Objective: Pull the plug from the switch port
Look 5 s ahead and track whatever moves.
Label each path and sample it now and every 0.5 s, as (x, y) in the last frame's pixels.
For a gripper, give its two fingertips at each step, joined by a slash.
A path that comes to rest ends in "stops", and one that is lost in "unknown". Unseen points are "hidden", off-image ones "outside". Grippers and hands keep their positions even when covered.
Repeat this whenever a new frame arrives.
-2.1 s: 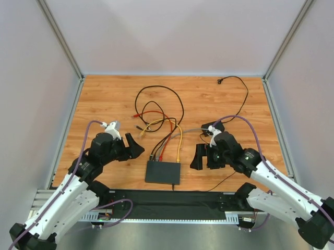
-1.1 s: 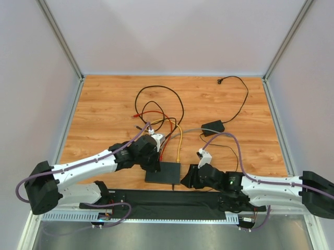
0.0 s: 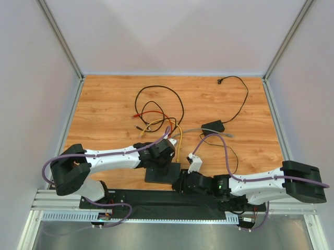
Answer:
black network switch: (163, 172) (163, 172) (163, 172) (157, 171) (150, 169) (151, 169) (153, 170) (156, 170) (159, 170) stops
yellow ethernet cable: (167, 133) (167, 133) (167, 133) (163, 133) (160, 133) (160, 133) (161, 133) (162, 133) stops
red ethernet cable: (159, 128) (159, 128) (159, 128) (154, 126) stops
grey ethernet cable: (188, 136) (188, 136) (188, 136) (184, 136) (180, 138) (181, 138) (181, 138) (183, 138) stops
thin coiled black ethernet cable: (157, 125) (157, 125) (157, 125) (152, 125) stops
robot's left gripper: (167, 173)/(167, 173) (177, 175)/(177, 175) (182, 177)/(182, 177) (183, 177)/(183, 177) (163, 169)/(167, 170) (124, 166)/(135, 164) (133, 169)/(143, 167) (142, 171)/(147, 169) (144, 172)/(148, 170) (141, 166)/(149, 165) (154, 168)/(161, 169)
robot's right gripper: (173, 187)/(176, 186) (173, 188)/(175, 188) (173, 188)/(173, 188) (174, 188)/(174, 188) (182, 184)/(183, 184) (168, 182)/(175, 180) (165, 181)/(172, 179) (170, 173)/(175, 173) (172, 169)/(177, 169) (171, 168)/(182, 167) (172, 185)/(178, 184)

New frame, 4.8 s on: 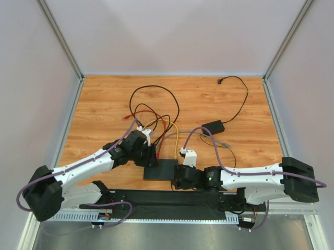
black network switch: (161, 170) (161, 170) (161, 170) (161, 170) (163, 169) (175, 165) stops
yellow ethernet cable: (164, 132) (164, 132) (164, 132) (164, 132) (166, 132) (187, 132) stops
red ethernet cable: (153, 126) (153, 126) (153, 126) (153, 126) (155, 126) (175, 123) stops
grey ethernet cable: (185, 139) (185, 139) (185, 139) (185, 139) (188, 139) (209, 145) (212, 145) stops
long black ethernet cable: (154, 114) (154, 114) (154, 114) (154, 114) (155, 114) (170, 111) stops
thin coiled black ethernet cable: (151, 126) (151, 126) (151, 126) (151, 126) (153, 125) (176, 123) stops
robot's left gripper: (151, 164)/(158, 165) (155, 169)/(163, 171) (156, 170)/(163, 173) (164, 169)/(170, 170) (167, 169)/(173, 168) (177, 165)/(182, 164) (170, 165)/(176, 164) (146, 165)/(156, 164) (143, 168)/(152, 168) stops
robot's right gripper: (174, 183)/(181, 181) (172, 183)/(176, 182) (170, 182)/(173, 182) (171, 183)/(172, 183) (172, 183)/(173, 183) (170, 185)/(171, 185) (177, 181)/(178, 181) (210, 149)/(210, 149) (221, 136)/(221, 136) (214, 140)/(217, 141) (208, 122)/(221, 131)

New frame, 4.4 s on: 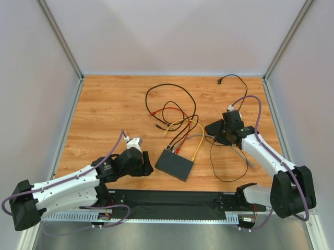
black power adapter with cord: (216, 128) (216, 128) (216, 128) (216, 128) (219, 115) (223, 103) (237, 61) (246, 46) (246, 58) (247, 71) (240, 95)
grey ethernet cable: (213, 145) (213, 145) (213, 145) (213, 145) (212, 136) (210, 127) (212, 136) (213, 141) stops
robot's left gripper: (143, 169)/(153, 169) (144, 168)/(153, 168) (142, 168)/(151, 168) (141, 167)/(150, 168) (139, 168)/(149, 169) (137, 168)/(147, 169) (134, 168)/(144, 168) stops
robot's right gripper: (215, 140)/(216, 140) (208, 125)/(221, 132) (210, 115)/(221, 128) (211, 122)/(221, 134) (214, 124)/(219, 131) (218, 107)/(226, 114) (234, 61)/(242, 68) (269, 3)/(281, 11) (273, 5)/(286, 13) (251, 54)/(261, 59) (237, 94)/(246, 98)

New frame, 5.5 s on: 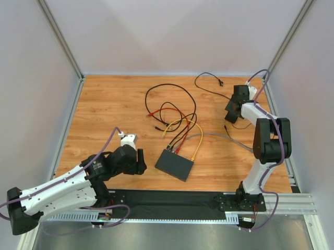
black network switch: (174, 165) (174, 165) (174, 165) (173, 166) (168, 170) (163, 174) (161, 177) stops
yellow ethernet cable: (188, 132) (188, 132) (188, 132) (186, 133) (177, 135) (168, 137) (163, 139) stops
red ethernet cable: (175, 123) (175, 123) (175, 123) (173, 124) (162, 128) (151, 132) (146, 134) stops
grey ethernet cable: (213, 141) (213, 141) (213, 141) (212, 141) (202, 140) (192, 140) (186, 140) stops
long black ethernet cable: (172, 110) (172, 110) (172, 110) (169, 111) (156, 115) (143, 120) (137, 122) stops
thin coiled black ethernet cable: (175, 123) (175, 123) (175, 123) (173, 124) (163, 128) (152, 132) (146, 134) stops
robot's left gripper: (135, 165)/(146, 166) (137, 159)/(149, 159) (148, 153)/(160, 155) (153, 156)/(164, 158) (156, 162)/(166, 163) (147, 168)/(156, 168) (141, 165)/(152, 165) (151, 164)/(155, 163) (162, 174)/(162, 174) stops
robot's right gripper: (231, 110)/(239, 114) (225, 111)/(239, 116) (193, 146)/(206, 148) (188, 156)/(198, 159) (181, 158)/(188, 160) (169, 161)/(175, 162) (167, 161)/(176, 162) (176, 157)/(182, 157) (176, 162)/(179, 162) (174, 163)/(176, 163) (174, 164)/(174, 164)

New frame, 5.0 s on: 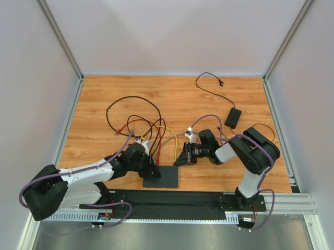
yellow ethernet cable: (163, 139) (162, 139) (163, 135) (172, 124) (194, 101) (203, 87) (196, 91) (190, 95) (183, 87) (175, 80) (170, 81)
robot's left gripper: (160, 175)/(160, 175) (162, 175)/(162, 175) (164, 175)/(164, 175) (159, 175)/(159, 175) (157, 174)/(157, 174) (156, 172)/(156, 172) (154, 167)/(154, 167) (150, 167)/(150, 168) stops
robot's right gripper: (174, 164)/(174, 164) (173, 164)/(173, 164) (173, 155)/(173, 155) (180, 140)/(180, 140) (191, 123)/(191, 123) (195, 101)/(195, 101) (189, 97)/(189, 97) (186, 106)/(186, 106) (174, 88)/(174, 88) (166, 88)/(166, 89) (163, 99)/(170, 101)

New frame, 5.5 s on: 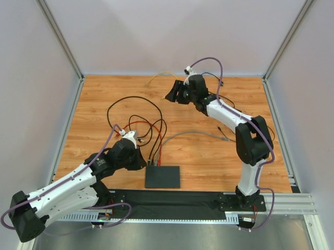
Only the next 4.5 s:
robot's left gripper: (145, 164)/(146, 164) (148, 168)/(149, 168) (150, 170)/(151, 170) (151, 171)/(152, 171) (151, 172)/(152, 172) stops
robot's right gripper: (167, 97)/(174, 98) (168, 139)/(173, 138) (161, 154)/(166, 154) (159, 161)/(163, 161) (160, 162)/(162, 162) (158, 162)/(161, 162) stops

